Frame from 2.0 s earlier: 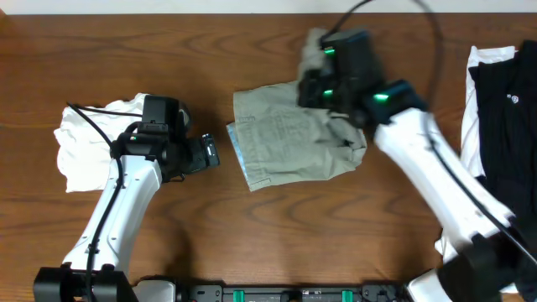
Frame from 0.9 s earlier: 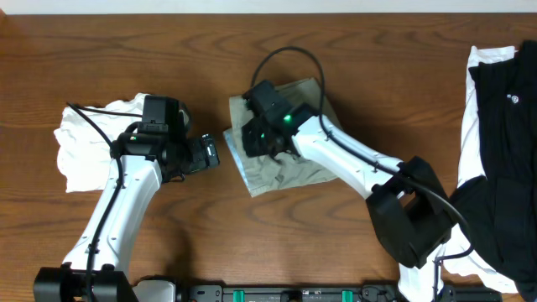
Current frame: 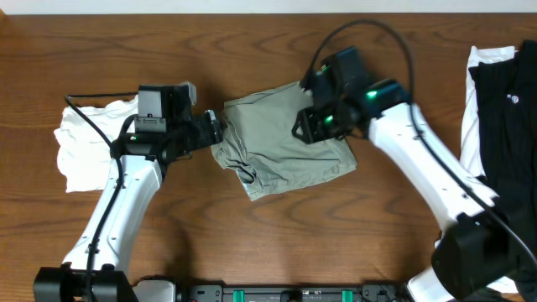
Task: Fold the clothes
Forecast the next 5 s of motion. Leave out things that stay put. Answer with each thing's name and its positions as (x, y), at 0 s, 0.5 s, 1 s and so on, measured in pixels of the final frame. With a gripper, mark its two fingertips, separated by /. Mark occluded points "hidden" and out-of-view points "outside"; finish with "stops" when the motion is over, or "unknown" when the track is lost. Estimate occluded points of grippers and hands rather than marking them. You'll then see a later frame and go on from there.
khaki shorts: (284, 141) (283, 141) (283, 141) (280, 142) (270, 144) (251, 152) (248, 154) (247, 156) (248, 158) (250, 161) (252, 163)
robot's left gripper: (199, 129)/(225, 124) (215, 123)/(243, 119) (220, 119)/(247, 113) (240, 116)/(241, 116) (223, 125)/(223, 125) (201, 159)/(201, 158) (197, 174)/(197, 174) (197, 175)/(198, 175) (198, 176)/(199, 176) (212, 195)/(213, 195) (180, 170)/(209, 157)
robot's right gripper: (294, 132)/(307, 129) (270, 177)/(284, 172) (274, 177)/(288, 171) (275, 175)/(291, 170) (277, 172)/(299, 165) (281, 178)/(307, 170) (298, 183)/(319, 178) (292, 129)/(297, 127) (305, 167)/(305, 167) (328, 143)/(330, 143) (332, 139)/(332, 139)

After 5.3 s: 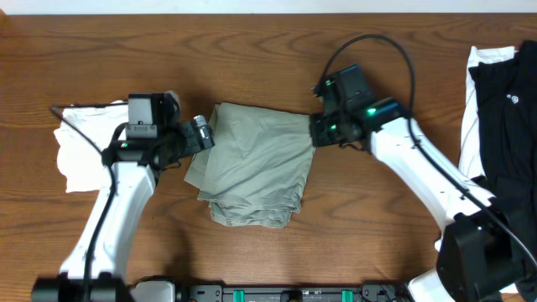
khaki shorts: (253, 164) (253, 164) (254, 168) (248, 164) (180, 125) (141, 119) (119, 122) (109, 127) (103, 130) stops
robot's left gripper: (177, 140)/(212, 130) (206, 147)/(236, 142) (228, 155)/(238, 153) (221, 149)/(222, 149) (157, 98)/(158, 98) (111, 102)/(112, 102) (81, 109)/(82, 108) (46, 118)/(71, 106) (39, 123)/(59, 103) (147, 87)/(185, 81) (165, 104)/(207, 104)
robot's right gripper: (314, 132)/(315, 132) (290, 159)/(292, 159) (289, 159)/(290, 159) (315, 159)/(315, 159) (367, 161)/(369, 161) (378, 163)/(381, 163) (394, 158)/(398, 158) (397, 161)/(401, 161) (393, 161)/(404, 160) (372, 130)/(420, 130) (381, 121)/(430, 120)

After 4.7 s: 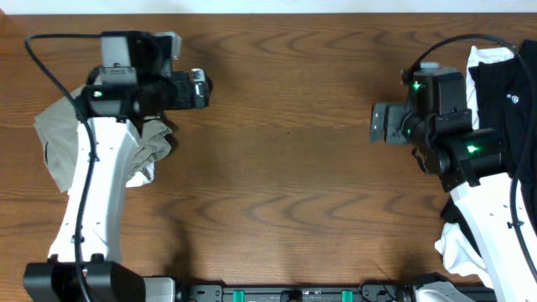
robot's left gripper: (170, 83)/(211, 84) (154, 108)/(200, 109) (139, 162)/(191, 169) (139, 166)/(191, 173) (139, 166)/(191, 173) (139, 166)/(191, 173) (139, 166)/(191, 173) (139, 166)/(191, 173) (139, 166)/(191, 173) (143, 183)/(193, 188) (153, 174)/(199, 180)
robot's right gripper: (376, 112)/(424, 112) (388, 133)/(439, 134) (397, 193)/(448, 192) (398, 212)/(448, 211) (408, 205)/(458, 208) (415, 171)/(464, 178) (400, 167)/(447, 168) stops

